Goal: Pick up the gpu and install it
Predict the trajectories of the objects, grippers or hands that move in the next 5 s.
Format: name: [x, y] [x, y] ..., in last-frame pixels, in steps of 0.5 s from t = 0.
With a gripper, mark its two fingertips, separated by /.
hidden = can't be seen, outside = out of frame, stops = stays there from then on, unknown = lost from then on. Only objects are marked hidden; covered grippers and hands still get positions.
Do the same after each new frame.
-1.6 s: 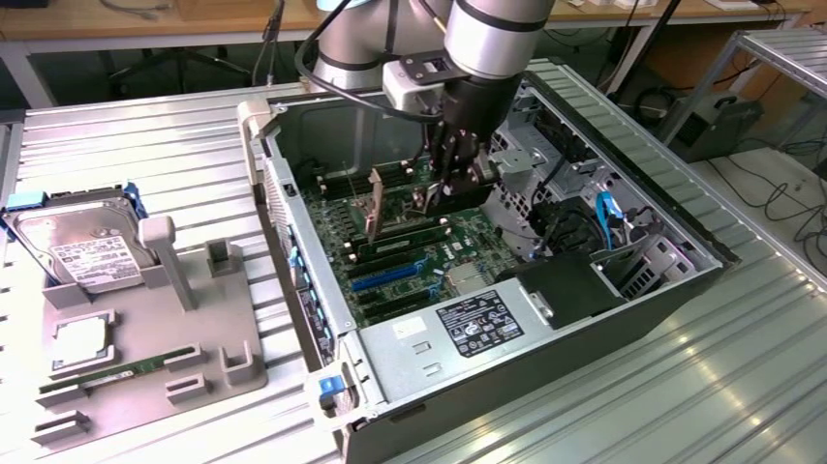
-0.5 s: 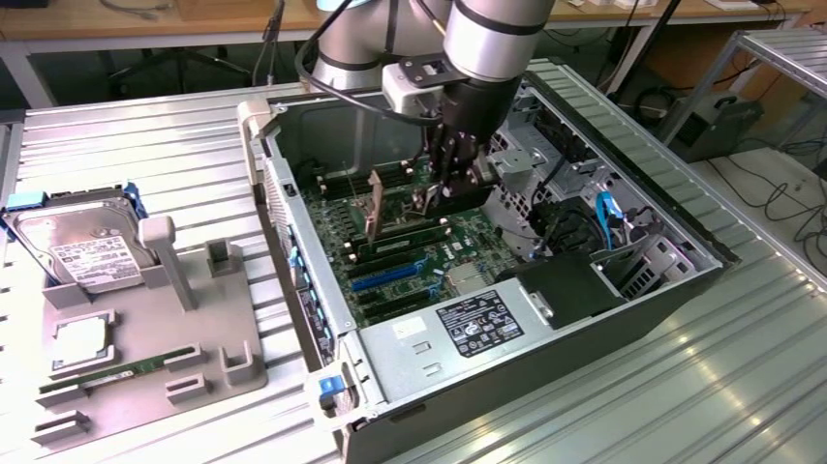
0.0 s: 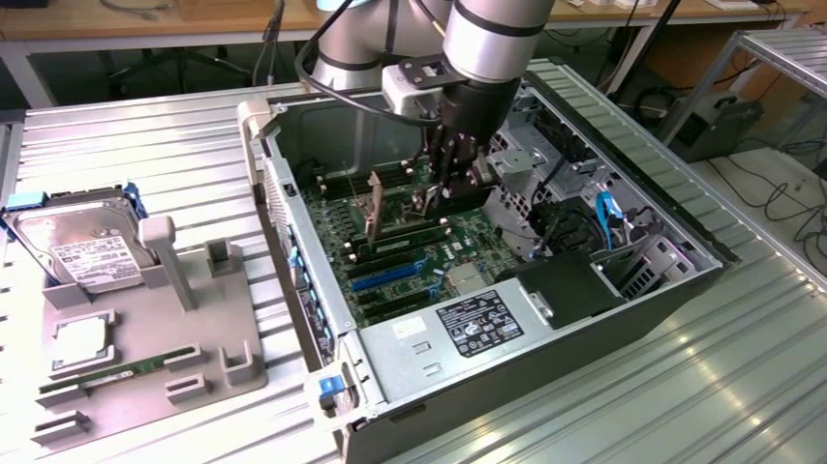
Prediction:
graphics card with metal bracket: [426, 205] [425, 207] [425, 209] [425, 210] [425, 211] [425, 212] [425, 214] [426, 217] [426, 219] stops
black robot gripper: [445, 201]/[441, 193] [443, 203]/[439, 196] [442, 205]/[438, 197] [442, 206]/[438, 198] [443, 207]/[439, 199] [443, 208]/[439, 201] [444, 210]/[440, 203] [444, 213]/[440, 205] [445, 216]/[441, 208] stops

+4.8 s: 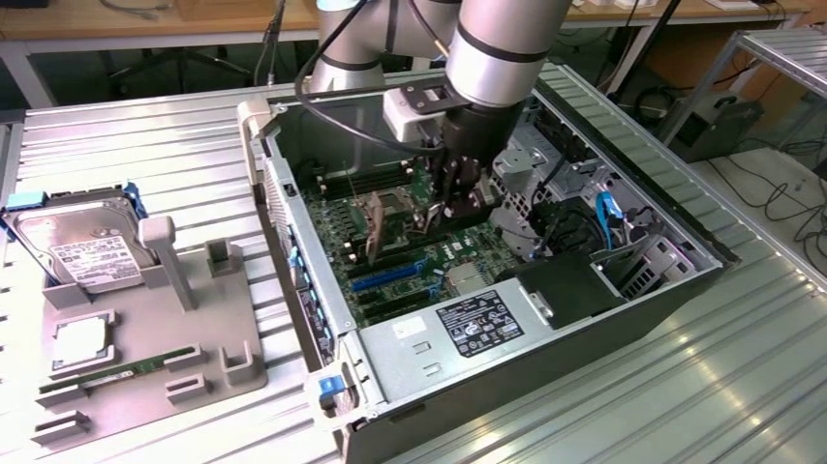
graphics card with metal bracket: [426, 223] [424, 225] [421, 227] [419, 229] [416, 232] [410, 235] [403, 238] [399, 242] [396, 245] [392, 247] [387, 251]
black robot gripper: [446, 220]/[442, 213] [443, 222]/[439, 215] [441, 224]/[437, 217] [438, 227]/[434, 219] [435, 229]/[432, 222] [429, 233]/[425, 225] [421, 236]/[417, 228] [417, 240]/[413, 232] [412, 242]/[409, 235] [408, 245]/[404, 237] [403, 248]/[399, 240]

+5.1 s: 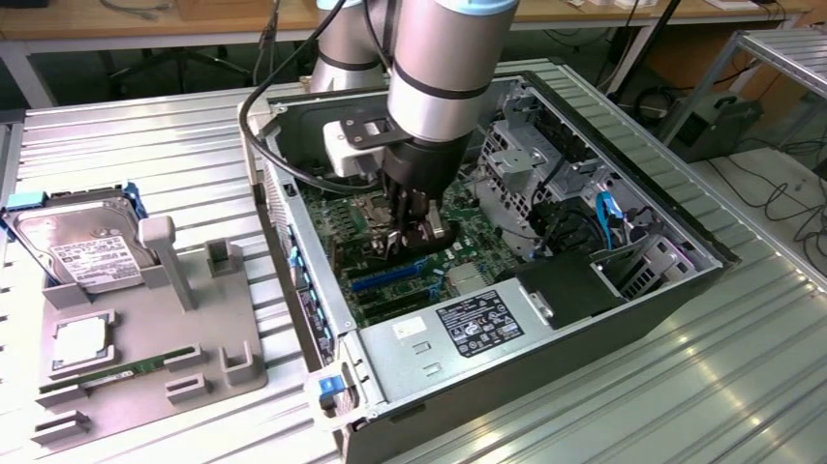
black robot gripper: [402, 249]/[398, 241] [401, 251]/[397, 243] [400, 252]/[396, 244] [399, 254]/[395, 246] [399, 256]/[395, 248] [398, 258]/[394, 250] [398, 260]/[394, 253] stops

